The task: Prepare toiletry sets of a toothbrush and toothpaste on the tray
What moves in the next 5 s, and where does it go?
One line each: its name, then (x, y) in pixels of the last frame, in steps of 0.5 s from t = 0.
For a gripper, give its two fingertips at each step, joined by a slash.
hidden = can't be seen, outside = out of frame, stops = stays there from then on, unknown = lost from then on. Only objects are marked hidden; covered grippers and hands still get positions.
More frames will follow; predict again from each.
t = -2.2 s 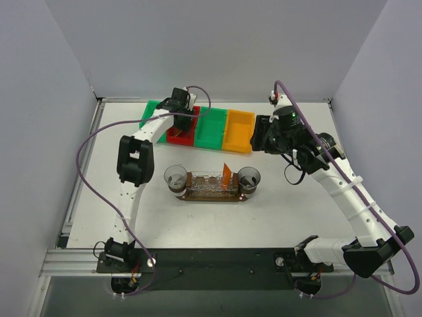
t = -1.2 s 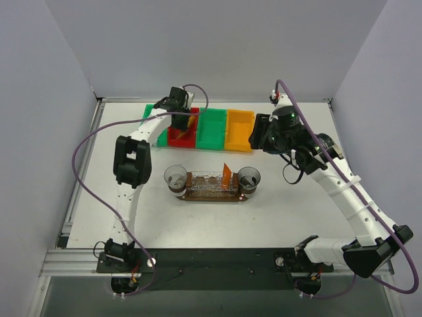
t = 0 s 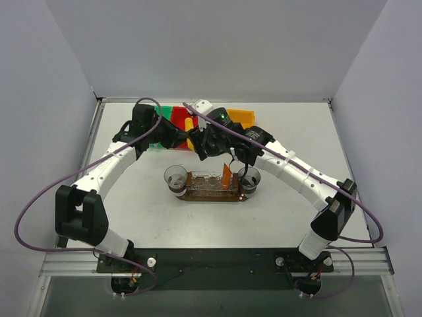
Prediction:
yellow toothpaste tube: (190, 134) (190, 136) (191, 138) hidden (210, 134) (221, 148) (215, 164) (212, 166) (211, 167) (202, 157) (201, 152)
robot's left gripper: (189, 138)/(191, 135) (191, 144)/(193, 140) (193, 145)/(194, 141) (191, 149)/(194, 138) (181, 138)/(190, 121) (185, 130)/(198, 129) (213, 151)/(217, 160) (218, 164)/(218, 169) (219, 166)/(218, 168) (210, 154)/(210, 156) (210, 151)/(211, 153)
robot's right gripper: (196, 149)/(207, 141) (183, 160)/(191, 149) (189, 153)/(194, 147) (195, 147)/(195, 147) (206, 141)/(206, 141) (227, 148)/(227, 148) (224, 163)/(224, 163) (222, 161)/(222, 161) (220, 160)/(223, 159) (215, 154)/(221, 153) (211, 146)/(213, 146)

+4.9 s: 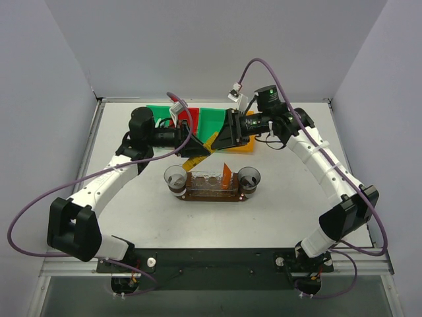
yellow toothpaste tube: (201, 152) (200, 153) (205, 167) (208, 174) (210, 173) (212, 173) stops
robot's left gripper: (210, 151)/(211, 153) (208, 151)/(209, 155) (171, 132)/(184, 134) (154, 137)/(172, 136) (154, 139)/(172, 137) (153, 140)/(171, 137) (152, 140)/(169, 137) (151, 140)/(168, 136) (150, 140)/(167, 136) stops
robot's right gripper: (212, 147)/(215, 147) (208, 147)/(209, 147) (208, 163)/(209, 163) (212, 165)/(212, 165) (212, 166)/(213, 166) (212, 168)/(212, 168) (212, 169)/(212, 169) (213, 171)/(213, 170) (213, 172)/(213, 172) (210, 174)/(215, 170) (208, 169)/(217, 162)

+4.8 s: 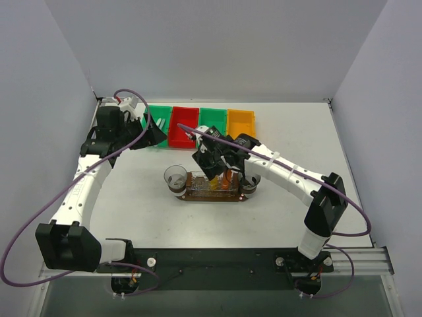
white toothbrush: (154, 131) (154, 131) (154, 131) (154, 131) (154, 131) (154, 129) (153, 125) (155, 123) (175, 129) hidden hidden
robot's left gripper: (150, 141)/(167, 137) (142, 145)/(155, 141) (140, 141)/(150, 138) (142, 143)/(152, 139) (145, 141)/(151, 139) (146, 141)/(153, 139) (149, 140)/(152, 139) (147, 133)/(151, 131) (165, 140)/(168, 139) (176, 137)/(179, 136) (181, 149)/(184, 147)
robot's right gripper: (208, 174)/(216, 167) (211, 147)/(222, 143) (215, 143)/(226, 139) (215, 135)/(226, 132) (217, 132)/(226, 130) (218, 132)/(227, 130) (219, 129)/(228, 127) (217, 118)/(225, 116) (204, 118)/(212, 111) (193, 145)/(197, 134) (192, 149)/(194, 136)

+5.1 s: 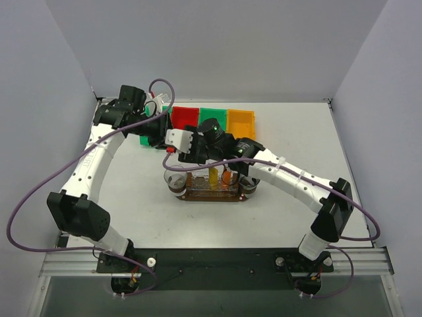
white toothbrush: hidden hidden hidden hidden hidden hidden hidden (222, 114) (219, 115) (215, 118) (213, 122)
robot's left gripper: (181, 149)/(184, 148) (182, 152)/(185, 151) (181, 153)/(184, 152) (182, 149)/(185, 148) (182, 128)/(193, 122) (157, 110)/(170, 105) (200, 127)/(207, 133) (216, 136)/(221, 144) (221, 143)/(221, 143) (216, 139)/(217, 139) (205, 151)/(206, 152)
robot's right gripper: (189, 150)/(192, 137) (187, 151)/(188, 142) (185, 150)/(186, 144) (189, 146)/(189, 146) (198, 139)/(198, 139) (217, 120)/(217, 120) (209, 111)/(209, 111) (211, 108)/(211, 108) (211, 107)/(212, 107) (224, 106)/(232, 105) (233, 92)/(239, 92)

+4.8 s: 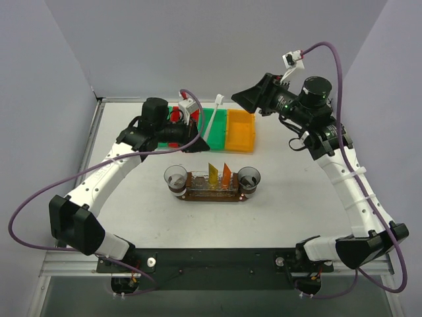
white toothbrush: (212, 120) (213, 126) (212, 130) (211, 131) (209, 133) (206, 136) (205, 140) (204, 143) stops
robot's left gripper: (209, 147)/(210, 148) (205, 152)/(206, 153) (204, 155)/(206, 156) (204, 155)/(206, 156) (203, 157)/(205, 158) (202, 161)/(203, 162) (200, 165)/(201, 166) (198, 163)/(199, 164) (196, 164)/(197, 166) (196, 165)/(197, 167) (193, 162)/(200, 170)
robot's right gripper: (233, 96)/(242, 95) (226, 100)/(232, 102) (223, 104)/(227, 105) (220, 108)/(222, 108) (218, 110)/(219, 110) (213, 114)/(214, 114) (212, 117)/(213, 117) (209, 127)/(213, 128) (211, 127)/(214, 128) (210, 131)/(211, 131) (210, 130)/(211, 130)

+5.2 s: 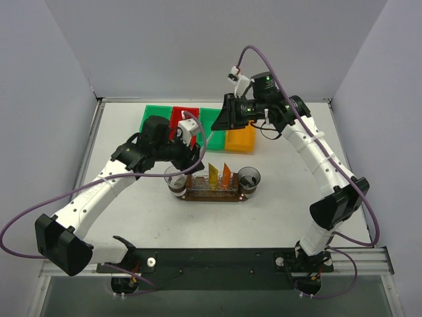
white toothbrush: (206, 143) (203, 153) (200, 162) (200, 169) (198, 169) (196, 173) (196, 174) (197, 175) stops
robot's left gripper: (195, 157)/(205, 167) (170, 139)/(183, 144) (158, 140)/(173, 142) (151, 145)/(167, 145) stops
robot's right gripper: (212, 128)/(213, 128) (208, 131)/(210, 130) (197, 149)/(198, 148) (197, 160)/(198, 159) (194, 159)/(196, 157) (193, 163)/(194, 161) (193, 163)/(194, 162) (193, 165)/(194, 164) (192, 165)/(193, 163) (191, 169)/(196, 162) (189, 169)/(197, 160)

